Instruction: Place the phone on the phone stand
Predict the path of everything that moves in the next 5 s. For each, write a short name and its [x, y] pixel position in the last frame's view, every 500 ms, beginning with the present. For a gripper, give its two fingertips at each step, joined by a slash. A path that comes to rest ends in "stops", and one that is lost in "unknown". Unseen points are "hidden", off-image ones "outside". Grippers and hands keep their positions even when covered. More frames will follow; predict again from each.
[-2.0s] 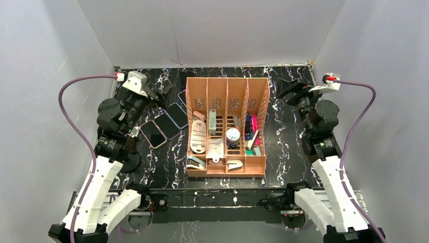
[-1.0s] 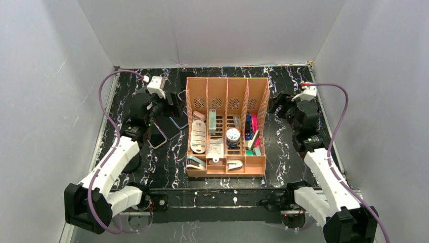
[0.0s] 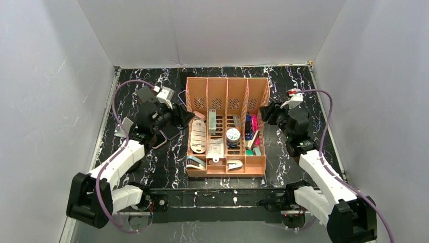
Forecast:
orange desk organizer: [227, 127] [231, 126] [255, 118] [280, 109] [292, 94] [293, 85] [293, 85] [293, 84] [294, 79] [295, 76] [296, 73]
robot's left gripper: [185, 110]/[194, 114] [197, 115]/[204, 117] [223, 104]/[230, 108] [248, 100]/[255, 103] [260, 111]/[267, 117] [252, 95]/[260, 100] [242, 92]/[252, 99] [221, 68]/[236, 79] [177, 91]/[196, 101] [136, 111]/[157, 113] [124, 123]/[144, 121]
robot's right gripper: [260, 107]/[269, 107] [264, 107]/[268, 107] [287, 103]/[294, 105] [310, 75]/[329, 82] [292, 68]/[312, 72] [274, 79]/[295, 79] [267, 115]/[283, 120] [265, 131]/[281, 138] [261, 123]/[277, 130] [261, 111]/[276, 118] [257, 109]/[272, 116]

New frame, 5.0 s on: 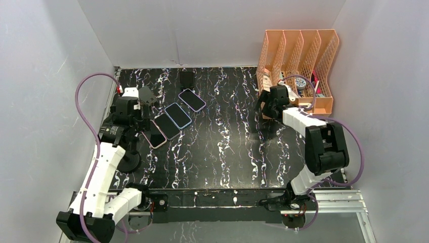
black round-base phone stand: [128, 158] [128, 158] [128, 158] [128, 158] [128, 161] [128, 160] [129, 159] [136, 145] [153, 121] [194, 101] [229, 102]
robot's left gripper: [123, 125]/[142, 123] [128, 132]/[139, 130] [131, 137]/[144, 134] [130, 144]/[142, 141] [135, 144]/[138, 144] [136, 144]/[139, 143] [136, 143]/[139, 142] [136, 132]/[139, 132] [157, 106]/[160, 106] [202, 92]/[204, 93] [231, 97]/[232, 99]
robot's right gripper: [256, 108]/[271, 115] [256, 102]/[272, 109] [258, 101]/[274, 107] [257, 103]/[273, 109] [257, 105]/[273, 110] [257, 105]/[273, 111] [256, 107]/[272, 113] [255, 107]/[271, 112] [257, 100]/[274, 105] [267, 92]/[285, 97] [271, 93]/[290, 98]

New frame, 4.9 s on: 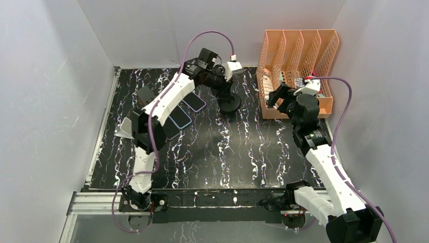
robot's left gripper: [229, 96]/[230, 97] [231, 101]/[232, 102] [229, 87]/[236, 102] [165, 71]/[180, 73] [134, 98]/[151, 92] [135, 117]/[150, 107] [143, 117]/[156, 109] [145, 115]/[159, 109] [155, 113]/[168, 107] [158, 116]/[171, 110] [161, 118]/[174, 112]
robot's right gripper: [271, 92]/[289, 98] [270, 94]/[289, 99] [269, 96]/[287, 101] [247, 88]/[265, 83] [184, 100]/[197, 85] [176, 128]/[189, 117] [174, 138]/[187, 129] [173, 142]/[186, 134] [178, 145]/[191, 136] [184, 142]/[197, 133] [186, 143]/[199, 134]

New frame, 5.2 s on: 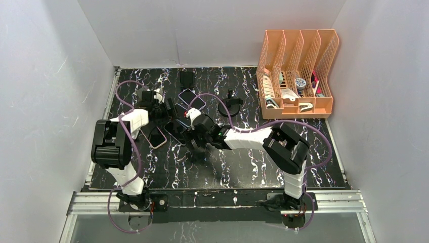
black phone with dark purple edge: [178, 131] [182, 136] [182, 136] [182, 138] [205, 136] [208, 137] [208, 137] [208, 137] [208, 137] [210, 135] [213, 130]
robot's left gripper: [167, 123]/[180, 118] [171, 131]/[184, 125] [171, 131]/[184, 125] [167, 130]/[182, 126] [174, 128]/[184, 126] [186, 134]/[196, 131] [197, 141]/[204, 135] [200, 142]/[205, 134] [203, 138]/[204, 133] [205, 136]/[206, 134] [207, 131]/[208, 129]
robot's right gripper: [187, 145]/[200, 135] [189, 147]/[201, 136] [189, 151]/[198, 137] [190, 150]/[198, 138] [209, 146]/[219, 133] [212, 145]/[222, 132] [211, 145]/[221, 132] [211, 145]/[221, 132] [210, 146]/[220, 133] [214, 147]/[224, 135] [217, 148]/[228, 137]

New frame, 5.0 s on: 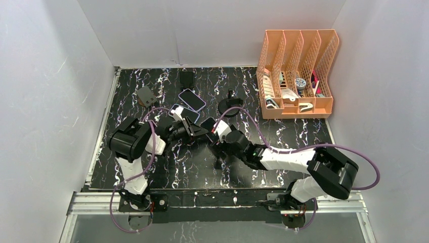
black phone with dark purple edge: [212, 131] [213, 129] [213, 128] [206, 122] [207, 124] [208, 125] [207, 121] [205, 117] [204, 116] [204, 118] [203, 120]
robot's left gripper: [207, 131]/[208, 130] [206, 129]/[207, 129] [206, 124]/[207, 124] [197, 116]/[198, 116] [198, 117]/[198, 118] [199, 118]/[200, 119] [198, 114]/[199, 115] [196, 112]/[196, 112] stops
robot's right gripper: [217, 148]/[228, 136] [212, 149]/[224, 139] [209, 154]/[221, 141] [226, 148]/[232, 138] [221, 146]/[223, 137] [217, 137]/[220, 128] [216, 137]/[219, 132] [211, 135]/[215, 132] [210, 137]/[213, 132] [209, 136]/[212, 132] [205, 130]/[208, 126]

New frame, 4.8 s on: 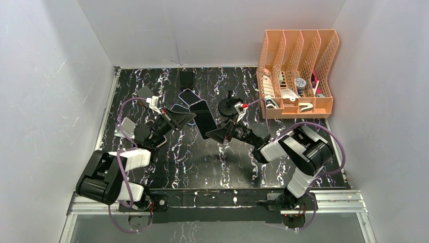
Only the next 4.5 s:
black round-base phone stand: [230, 106] [230, 106] [230, 106] [230, 106] [230, 106] [230, 105] [228, 110] [223, 124] [220, 128] [219, 130]
black phone with dark purple edge: [204, 119] [202, 121] [225, 104] [242, 91] [245, 93] [246, 95] [244, 100] [238, 110] [236, 116] [234, 120]
robot's left gripper: [195, 113]/[195, 113] [195, 114]/[195, 114] [199, 100]/[202, 103] [210, 104]/[219, 109] [220, 105]/[228, 110] [228, 100]/[235, 105] [230, 105]/[231, 106] [223, 119]/[224, 121] [219, 123]/[225, 127] [219, 125]/[225, 129]
robot's right gripper: [206, 132]/[209, 127] [203, 128]/[204, 128] [226, 110]/[227, 109] [244, 95]/[245, 95] [247, 99]/[247, 99] [246, 104]/[247, 104] [246, 108]/[247, 108] [239, 119]/[240, 119] [239, 122]/[239, 121] [236, 129]/[236, 129]

